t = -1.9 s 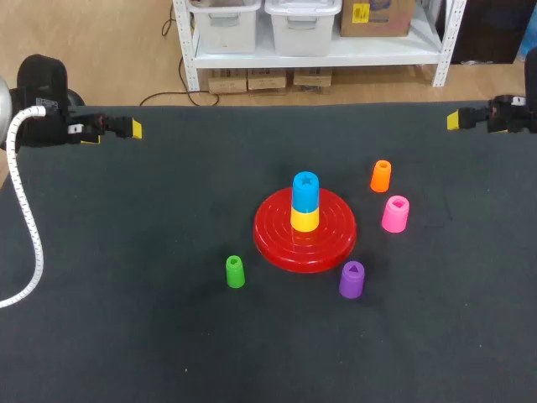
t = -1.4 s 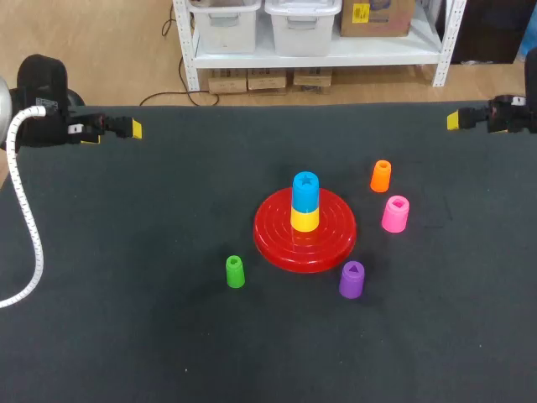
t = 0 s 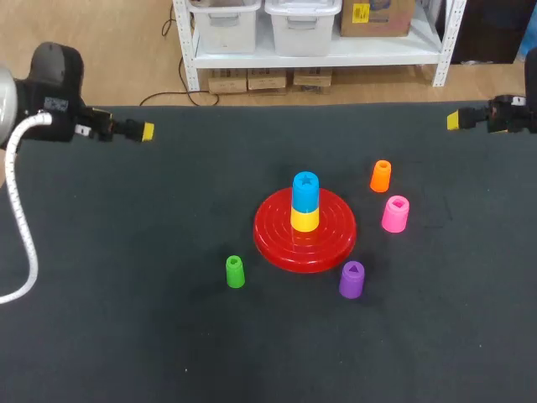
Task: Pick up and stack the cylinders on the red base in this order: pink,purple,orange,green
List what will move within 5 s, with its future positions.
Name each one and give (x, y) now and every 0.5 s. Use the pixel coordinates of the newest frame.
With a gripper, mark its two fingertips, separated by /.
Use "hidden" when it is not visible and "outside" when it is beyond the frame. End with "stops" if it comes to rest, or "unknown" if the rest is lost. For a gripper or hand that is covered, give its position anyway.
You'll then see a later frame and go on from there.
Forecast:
robot's left gripper: (110, 121)/(149, 133) (107, 124)/(135, 162) (140, 147)/(141, 200) (133, 164)/(129, 213) (142, 168)/(135, 217) stops
robot's right gripper: (452, 124)/(489, 127) (451, 124)/(489, 127) (451, 124)/(489, 127) (451, 124)/(489, 127) (451, 124)/(489, 127) (451, 123)/(489, 124) (438, 133)/(478, 125) (416, 179)/(460, 162) (417, 205)/(461, 185) (398, 217)/(437, 194) (390, 221)/(427, 197)

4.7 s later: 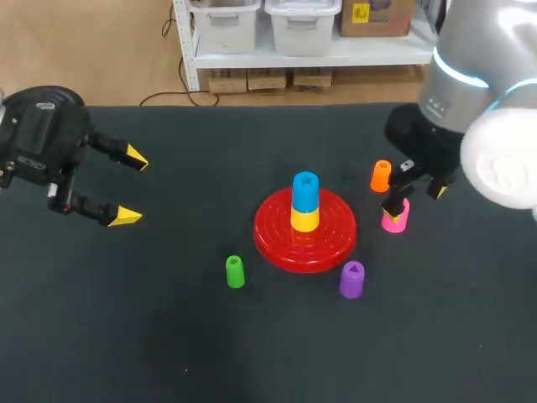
pink cylinder: (395, 214) (395, 214) (395, 214) (395, 214) (395, 214) (393, 209) (382, 182) (371, 156) (355, 145) (332, 158) (310, 171)
robot's right gripper: (394, 219)/(432, 196) (387, 223)/(424, 199) (382, 223)/(419, 199) (380, 221)/(417, 198) (379, 221)/(417, 199) (390, 214)/(407, 205) (392, 201)/(408, 193) (388, 143)/(404, 131) (348, 149)/(362, 134) (313, 167)/(323, 150) (308, 174)/(317, 158)

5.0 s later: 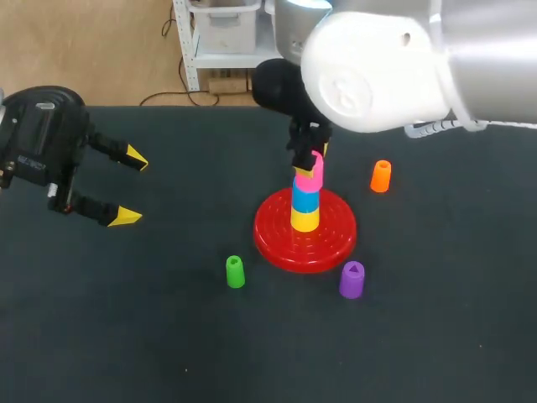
robot's right gripper: (308, 174)/(317, 158) (306, 175)/(315, 159) (304, 174)/(313, 159) (307, 171)/(316, 156) (305, 172)/(314, 157) (306, 174)/(316, 160) (306, 176)/(314, 161) (304, 176)/(311, 161) (302, 171)/(310, 157) (301, 178)/(316, 150) (328, 157)/(356, 122)

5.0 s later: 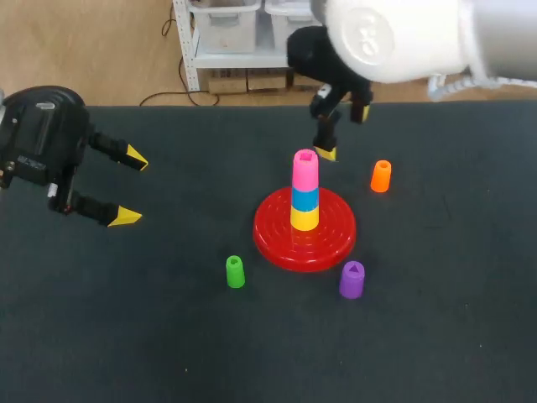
robot's right gripper: (328, 157)/(356, 122) (353, 204)/(384, 172) (352, 236)/(380, 201) (353, 201)/(387, 172) (365, 185)/(402, 156) (366, 186)/(403, 157) (353, 235)/(388, 203) (337, 280)/(370, 246) (337, 285)/(371, 253) (340, 286)/(374, 255) (341, 286)/(374, 256)

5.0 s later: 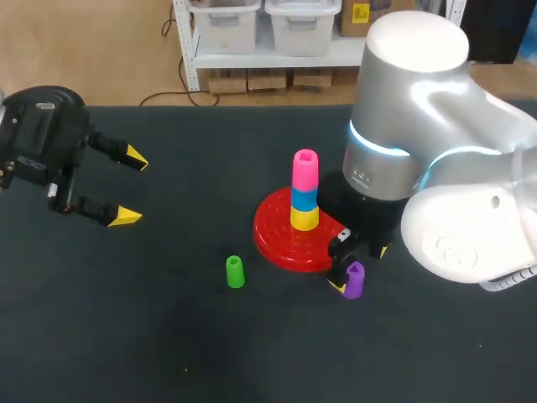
purple cylinder: (352, 280) (352, 280) (356, 276) (356, 273) (356, 246) (343, 200) (322, 159) (305, 144) stops
robot's right gripper: (341, 286)/(374, 256) (340, 287)/(373, 256) (350, 279)/(365, 265) (351, 278)/(364, 267) (349, 249)/(363, 236) (349, 195)/(362, 179) (313, 163)/(324, 149) (302, 149)/(313, 136) (304, 142)/(315, 130) (304, 148)/(314, 136) (303, 148)/(313, 136)

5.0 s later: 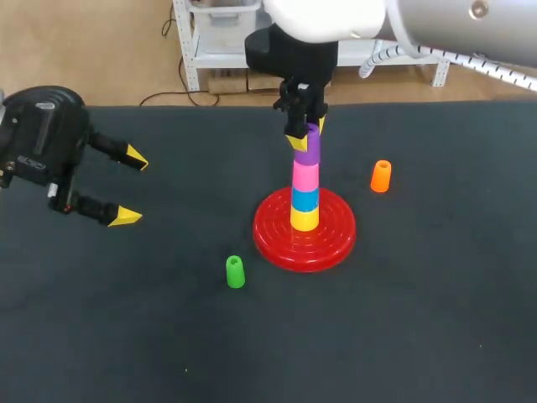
robot's right gripper: (303, 148)/(313, 136) (300, 148)/(310, 136) (303, 148)/(313, 136) (298, 153)/(308, 140) (299, 156)/(309, 143) (299, 158)/(310, 145) (303, 157)/(314, 145) (302, 155)/(313, 143) (291, 158)/(321, 126) (339, 113)/(376, 85) (374, 114)/(416, 95)

